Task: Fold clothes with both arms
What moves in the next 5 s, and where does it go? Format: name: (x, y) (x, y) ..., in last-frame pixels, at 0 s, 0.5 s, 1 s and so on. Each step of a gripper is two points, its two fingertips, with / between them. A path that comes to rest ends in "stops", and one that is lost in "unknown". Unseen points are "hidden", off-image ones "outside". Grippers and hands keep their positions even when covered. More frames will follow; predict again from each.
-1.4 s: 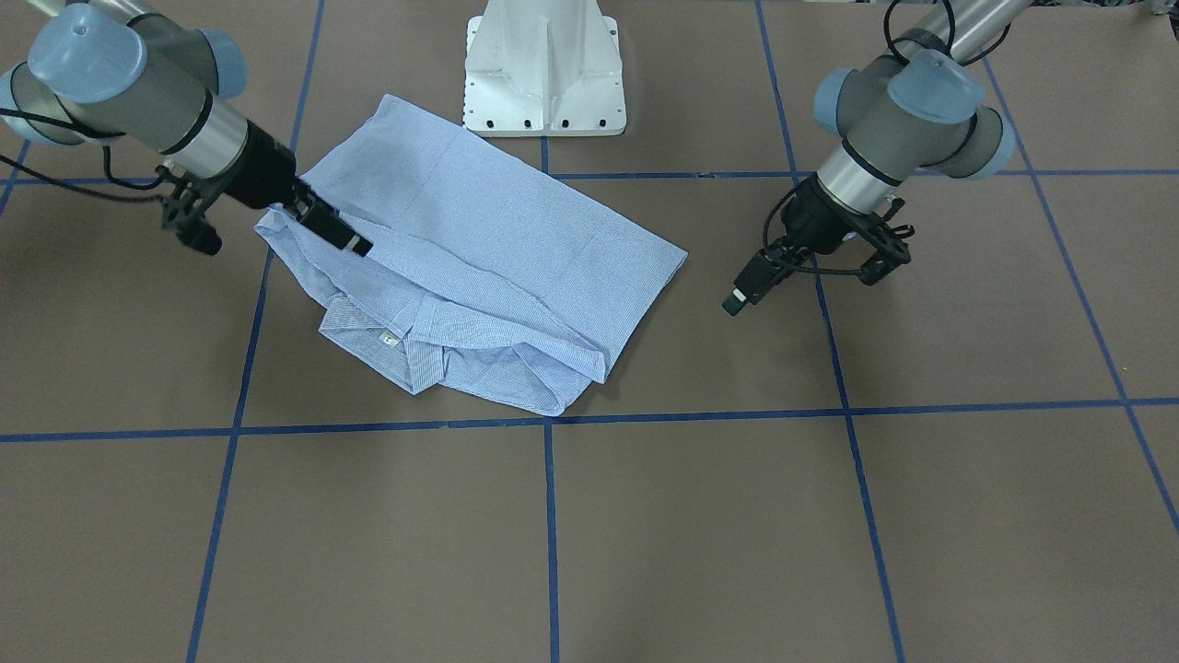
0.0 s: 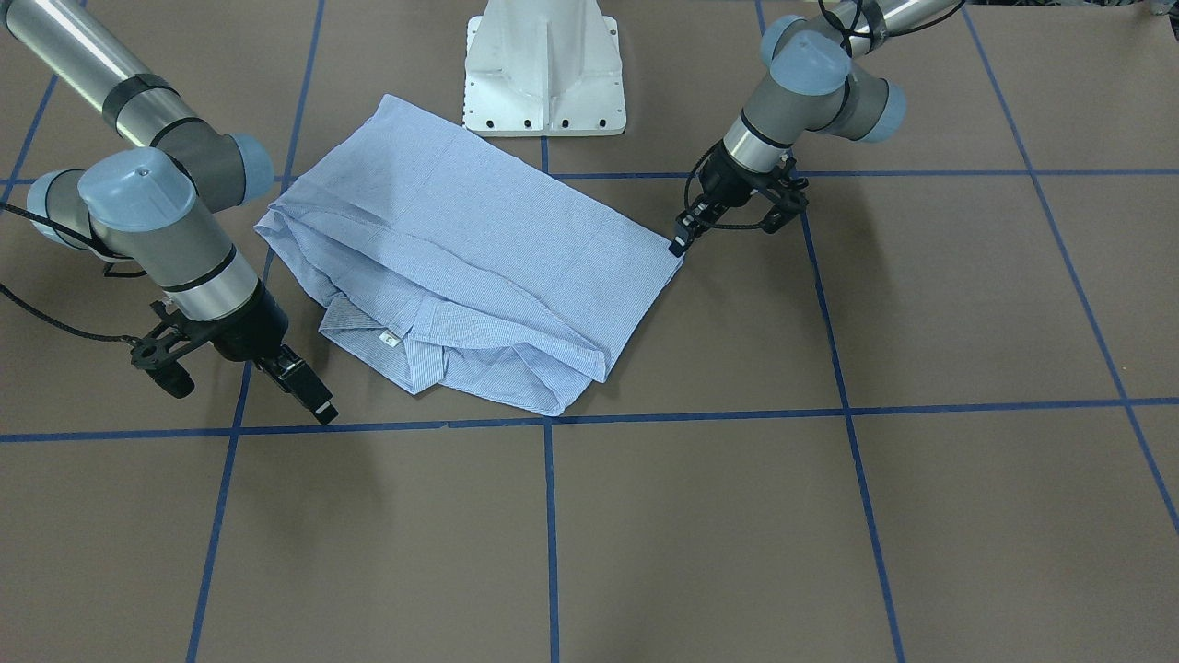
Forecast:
light blue striped shirt: (472, 261) (496, 301) (521, 341) (542, 376) stops
robot's left gripper: (676, 254)/(675, 255) (701, 270)/(701, 271) (705, 414)/(705, 414) (695, 523)/(695, 523) (717, 494)/(682, 506) (789, 441)/(734, 447) (825, 426)/(768, 427) (834, 416)/(777, 417) stops
robot's right gripper: (331, 419)/(296, 389) (333, 421)/(299, 390) (335, 421)/(301, 390) (348, 419)/(313, 389) (412, 404)/(371, 380) (501, 358)/(444, 344) (525, 271)/(460, 274) (509, 241)/(451, 247) (483, 251)/(428, 258) (421, 268)/(362, 277) (401, 273)/(337, 281)

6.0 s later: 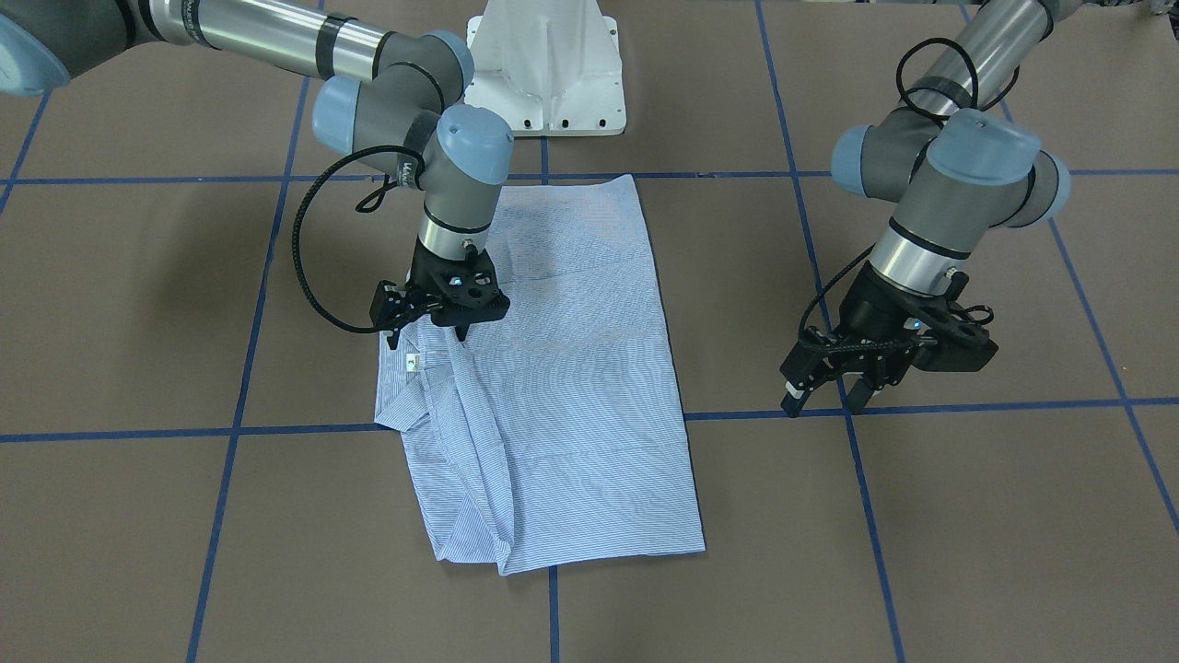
robot's left gripper: (848, 412)/(790, 413) (846, 403)/(787, 404) (845, 394)/(785, 396) (858, 366)/(799, 366) (855, 350)/(797, 347) (854, 346)/(795, 342) (848, 336)/(789, 328) (849, 336)/(790, 329) (853, 339)/(796, 334) (858, 348)/(801, 347) (858, 351)/(802, 350)
robot's right gripper: (456, 337)/(394, 346) (380, 345)/(313, 357) (372, 344)/(302, 358) (434, 369)/(365, 384) (437, 421)/(367, 436) (403, 441)/(331, 457) (437, 377)/(366, 379) (462, 282)/(406, 269) (463, 241)/(424, 219) (459, 231)/(428, 209) (451, 224)/(427, 200)

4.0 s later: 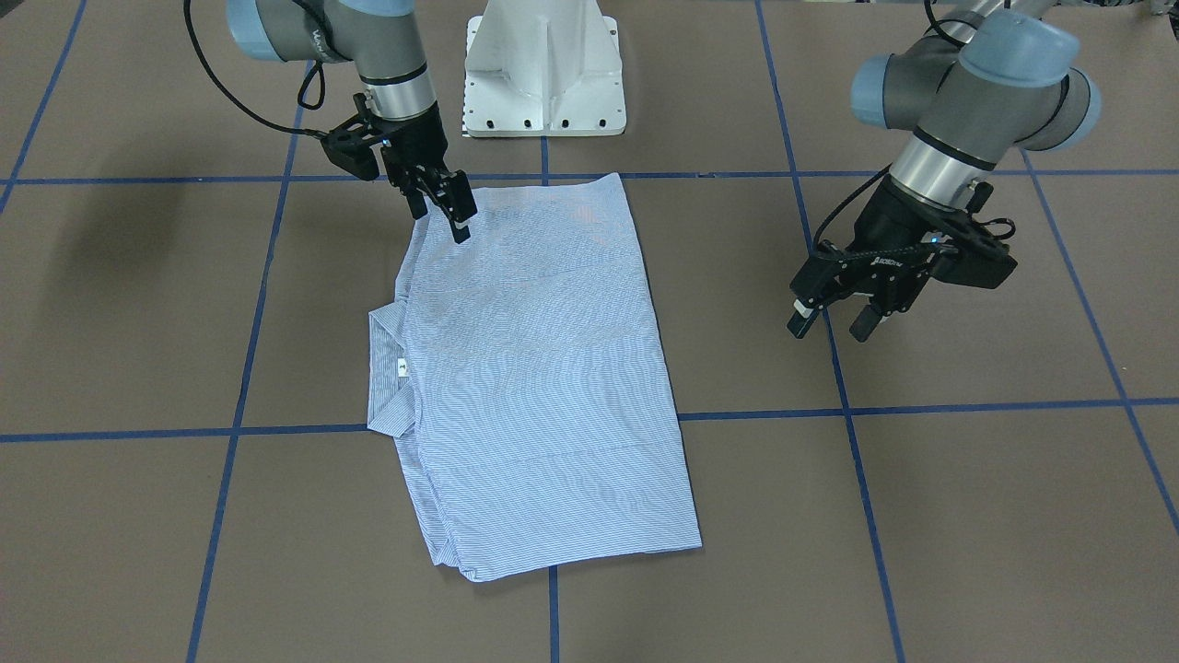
robot's left gripper: (853, 339)/(796, 334) (858, 348)/(801, 347) (858, 351)/(802, 350) (857, 349)/(801, 348) (856, 348)/(800, 347) (856, 347)/(800, 346) (855, 346)/(799, 345) (797, 298)/(748, 297) (693, 207)/(652, 210) (648, 175)/(611, 183) (636, 164)/(602, 172)
robot's right gripper: (463, 240)/(424, 219) (459, 231)/(428, 208) (451, 224)/(427, 200) (445, 224)/(425, 200) (449, 220)/(430, 197) (448, 217)/(435, 201) (444, 208)/(444, 207) (451, 191)/(451, 191) stops

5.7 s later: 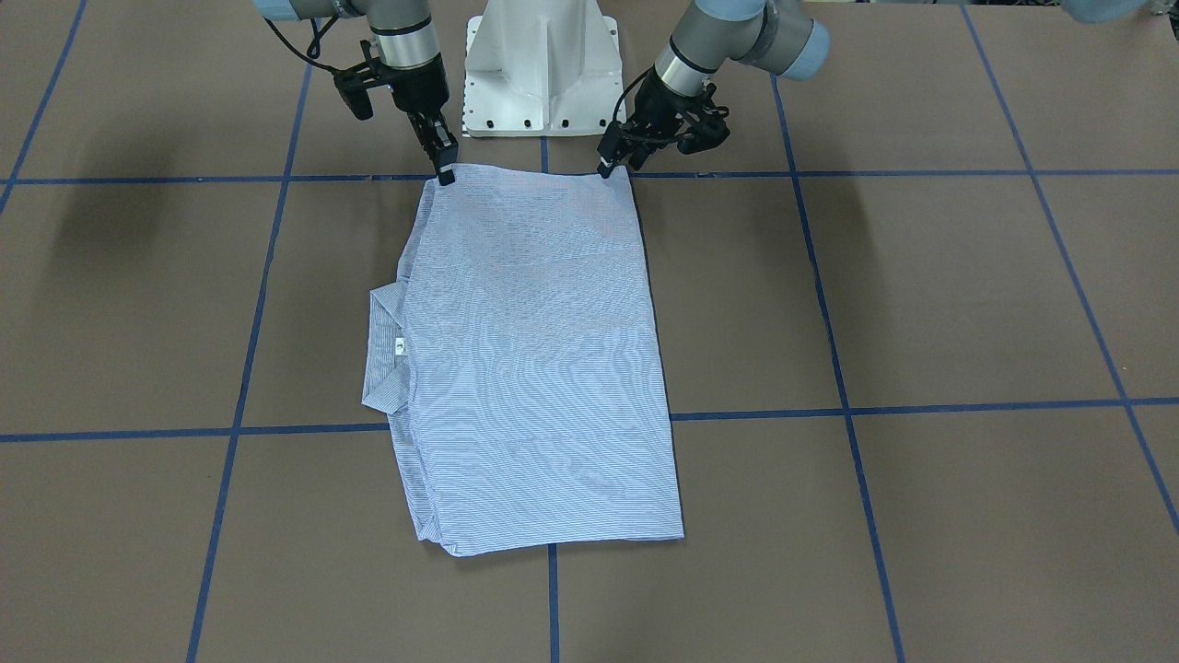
light blue striped shirt: (531, 363) (531, 363) (531, 363) (531, 363) (530, 356) (529, 343) (527, 330) (528, 338) (531, 355) (529, 382) (530, 386)
robot's left gripper: (630, 169)/(601, 176) (629, 173)/(601, 179) (625, 169)/(606, 173) (628, 171)/(608, 175) (626, 173)/(609, 177) (618, 175)/(618, 175) (617, 138)/(617, 138) (614, 111)/(614, 111) (618, 223)/(618, 223) (648, 339)/(648, 339) (663, 413)/(663, 413)
robot's right gripper: (449, 184)/(448, 183) (448, 184)/(448, 183) (448, 184)/(448, 183) (448, 185)/(447, 184) (447, 185)/(447, 184) (448, 185)/(447, 184) (444, 156)/(444, 155) (435, 145)/(434, 145) (425, 264)/(424, 263) (424, 374)/(424, 373) (447, 448)/(446, 447)

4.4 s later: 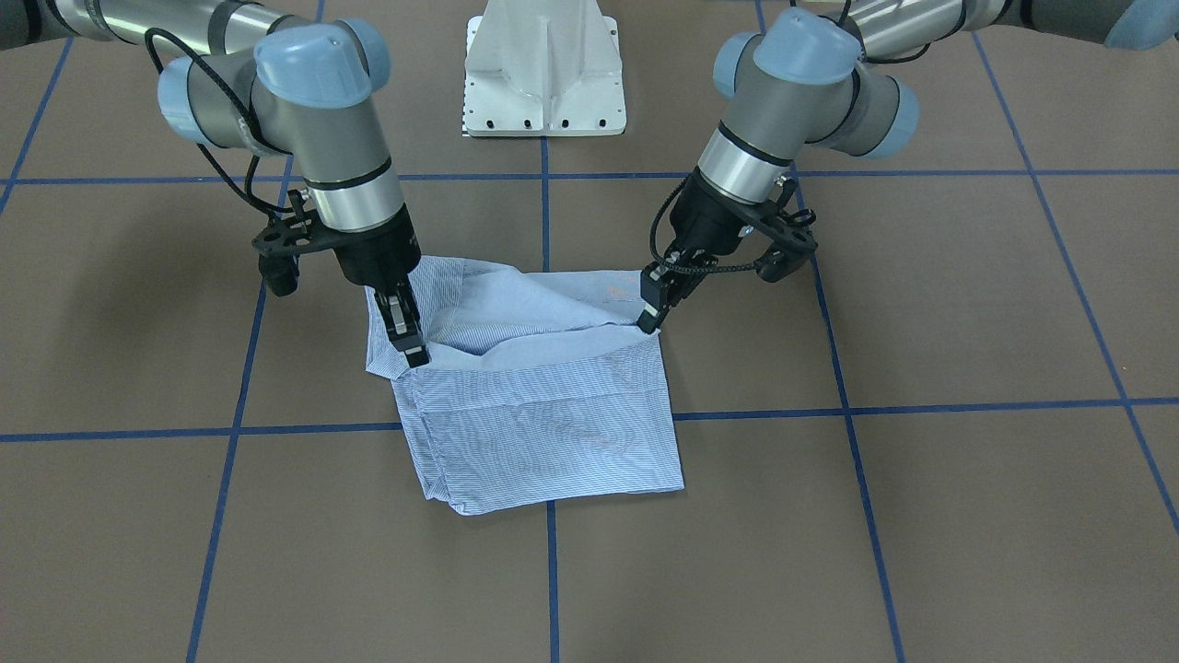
robot's left gripper: (646, 327)/(645, 327) (663, 407)/(663, 407) (663, 441)/(663, 441) (712, 462)/(678, 476) (783, 457)/(733, 465) (914, 414)/(855, 401) (1133, 378)/(1052, 353) outside/(1165, 301) outside/(1176, 264) outside/(1159, 246) outside
robot's right gripper: (420, 362)/(420, 361) (444, 441)/(444, 440) (461, 481)/(460, 476) (440, 534)/(426, 492) (337, 571)/(305, 515) (84, 540)/(20, 518) outside outside outside outside outside

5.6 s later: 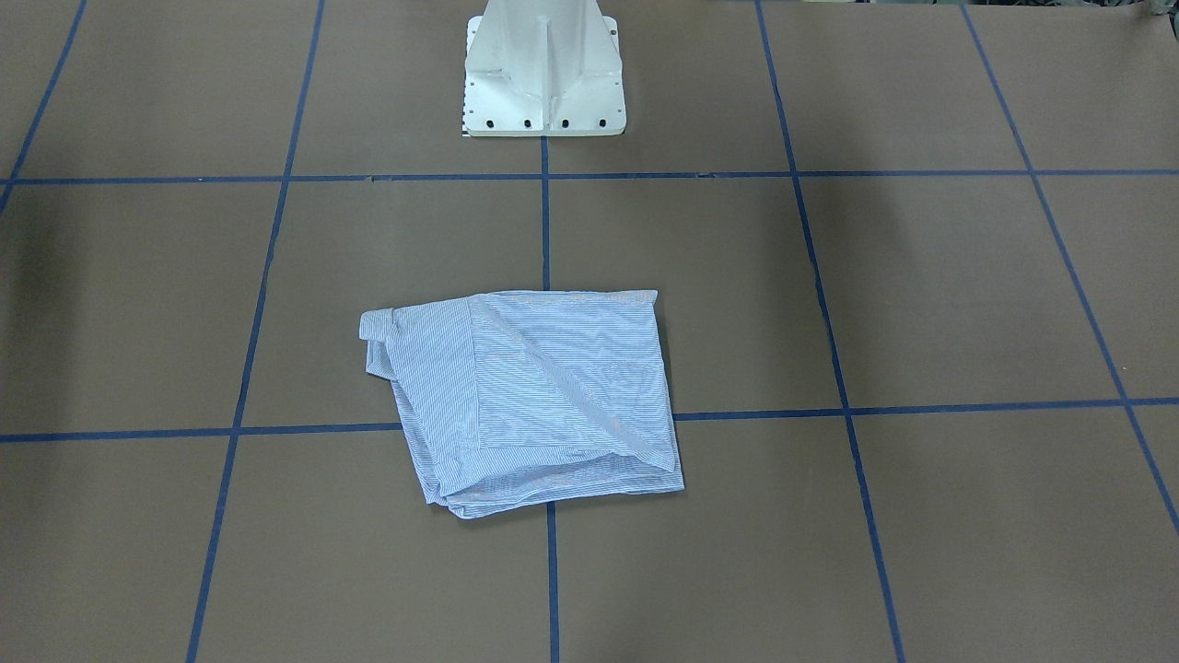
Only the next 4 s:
robot's left gripper: outside outside outside outside/(1177, 217) stops

